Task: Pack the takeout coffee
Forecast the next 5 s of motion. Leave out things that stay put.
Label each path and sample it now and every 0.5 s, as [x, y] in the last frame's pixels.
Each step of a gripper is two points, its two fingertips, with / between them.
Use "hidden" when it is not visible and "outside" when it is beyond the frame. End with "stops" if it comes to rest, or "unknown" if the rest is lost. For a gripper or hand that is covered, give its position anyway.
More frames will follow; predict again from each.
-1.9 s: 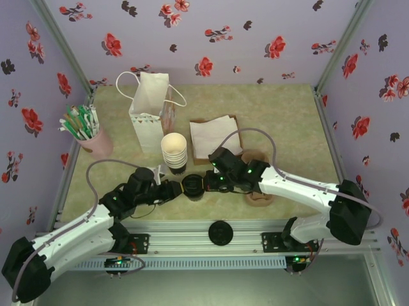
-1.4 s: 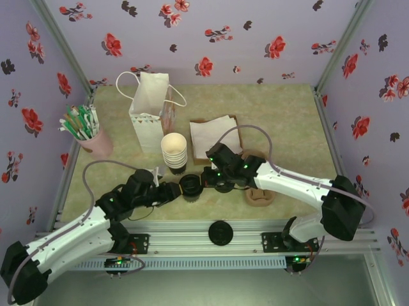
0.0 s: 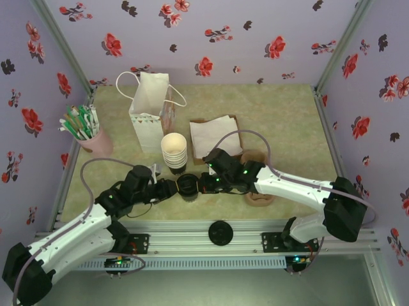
black lidded coffee cup: [188, 187] [188, 187] [188, 190] [186, 191] [185, 191] [185, 191] [186, 190] [192, 190] [198, 189] [203, 188] [203, 188]
robot's left gripper: [176, 189]/[179, 188] [177, 189]/[179, 188] [172, 192]/[178, 189] [163, 184]/[178, 179] [143, 174]/[163, 172] [138, 176]/[158, 174] [149, 189]/[161, 186] [166, 193]/[174, 190] [181, 192]/[188, 190] [173, 191]/[182, 188] [151, 178]/[154, 176]
robot's right gripper: [199, 188]/[200, 188] [199, 188]/[200, 188] [200, 187]/[203, 187] [204, 174]/[216, 171] [229, 166]/[253, 162] [231, 166]/[256, 161] [226, 165]/[251, 160] [225, 164]/[250, 160] [225, 163]/[251, 160] [227, 169]/[252, 165] [226, 173]/[248, 169]

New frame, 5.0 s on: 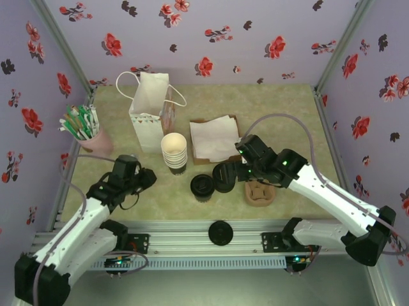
stack of paper cups: [175, 153] [177, 152] [186, 151] [183, 152] stops
white paper bag: [153, 114] [153, 114] [153, 114] [153, 114] [153, 114] [153, 114] [149, 114] [146, 118] [149, 134] [153, 149] [152, 157]
robot's left gripper: [151, 178]/[154, 176] [165, 164]/[167, 163] [176, 165]/[178, 164] [158, 160]/[168, 155] [122, 110]/[149, 104] [124, 101]/[142, 99] [134, 108]/[137, 108] [126, 121]/[126, 121] [119, 147]/[119, 147] [133, 166]/[133, 166] [134, 169]/[139, 166]
robot's right gripper: [226, 173]/[248, 169] [226, 173]/[248, 169] [225, 173]/[247, 169] [225, 173]/[247, 169] [225, 172]/[247, 169] [231, 172]/[253, 168] [232, 171]/[254, 168] [233, 170]/[255, 168] [236, 165]/[258, 164] [249, 161]/[268, 162] [252, 169]/[268, 170]

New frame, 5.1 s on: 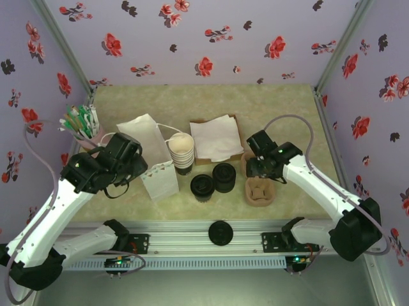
white paper bag: [151, 157] [151, 157] [151, 157] [151, 157] [151, 157] [151, 157] [151, 157] [151, 157] [151, 157] [152, 161] [152, 167]
brown pulp cup carrier: [258, 177] [258, 177] [258, 177] [258, 177] [258, 177] [249, 168] [226, 145] [187, 121] [151, 114] [143, 120] [143, 133]
robot's left gripper: [131, 171]/[141, 164] [120, 170]/[143, 156] [119, 169]/[142, 158] [120, 168]/[143, 156] [120, 167]/[144, 156] [118, 164]/[143, 155] [103, 111]/[131, 100] [106, 100]/[119, 90] [116, 115]/[124, 110] [121, 131]/[128, 126] [119, 142]/[128, 136]
robot's right gripper: [253, 171]/[268, 171] [252, 174]/[266, 174] [252, 175]/[264, 175] [253, 175]/[263, 175] [254, 174]/[263, 175] [255, 170]/[264, 171] [225, 145]/[234, 144] [182, 122]/[190, 120] [145, 113]/[153, 111] [138, 122]/[146, 121] [137, 136]/[145, 134]

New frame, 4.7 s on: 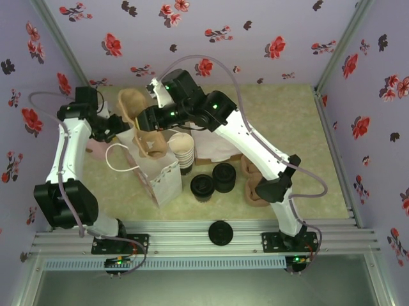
brown pulp cup carrier: [142, 124] [144, 139] [146, 148] [149, 152] [149, 155] [149, 157] [149, 158] [150, 159] [150, 160] [154, 164] [155, 166]
robot's left gripper: [120, 135]/[128, 130] [112, 141]/[122, 134] [101, 138]/[113, 128] [99, 139]/[111, 129] [103, 148]/[113, 139] [106, 150]/[115, 142] [105, 150]/[114, 142] [104, 150]/[113, 142] [102, 147]/[113, 137] [103, 150]/[114, 140] [104, 153]/[115, 144]
robot's right gripper: [138, 126]/[146, 124] [138, 142]/[146, 140] [141, 152]/[149, 147] [144, 156]/[151, 152] [145, 158]/[152, 153] [145, 161]/[152, 157] [146, 162]/[153, 158] [148, 163]/[155, 158] [148, 164]/[155, 160] [151, 167]/[158, 161] [154, 173]/[160, 167]

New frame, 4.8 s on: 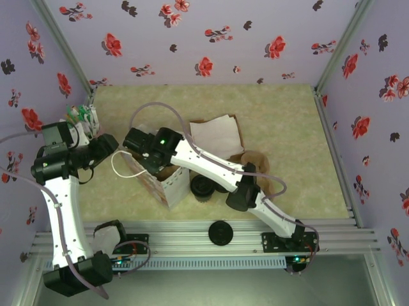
brown pulp cup carrier: [155, 166] hidden hidden hidden [158, 177] stops
robot's left gripper: [104, 153]/[115, 143] [104, 153]/[115, 144] [103, 153]/[114, 144] [102, 153]/[114, 143] [95, 151]/[110, 138] [87, 151]/[107, 135] [82, 158]/[104, 142] [94, 178]/[113, 161] [98, 180]/[116, 163] stops
robot's right gripper: [152, 169]/[159, 163] [154, 176]/[161, 170] [156, 182]/[165, 174] [154, 183]/[166, 173] [140, 167]/[162, 151] [145, 160]/[168, 143] [177, 162]/[200, 145] [202, 178]/[224, 164] [198, 183]/[219, 170] [196, 188]/[215, 174] [196, 191]/[213, 177]

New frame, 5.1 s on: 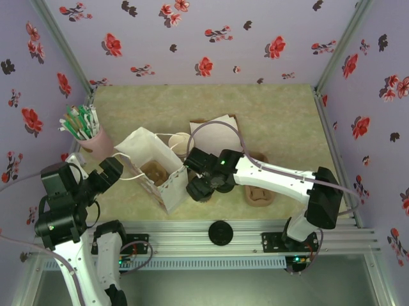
black lidded coffee cup: [203, 188] [203, 188] [204, 192] [211, 195] [214, 196] [215, 196] [216, 197] [216, 197] [216, 197] [216, 196] [214, 189]
robot's left gripper: [98, 180]/[117, 163] [98, 180]/[116, 163] [98, 180]/[116, 163] [98, 180]/[116, 163] [98, 180]/[116, 163] [98, 180]/[116, 163] [97, 180]/[116, 162] [90, 171]/[109, 153] [93, 162]/[110, 144] [85, 143]/[101, 126] [95, 139]/[104, 130]
robot's right gripper: [196, 191]/[212, 178] [196, 192]/[211, 180] [198, 194]/[212, 182] [209, 200]/[224, 187] [210, 200]/[226, 187] [208, 199]/[224, 186] [208, 198]/[223, 186] [208, 199]/[224, 186] [209, 198]/[223, 186] [211, 197]/[224, 186] [213, 193]/[227, 182]

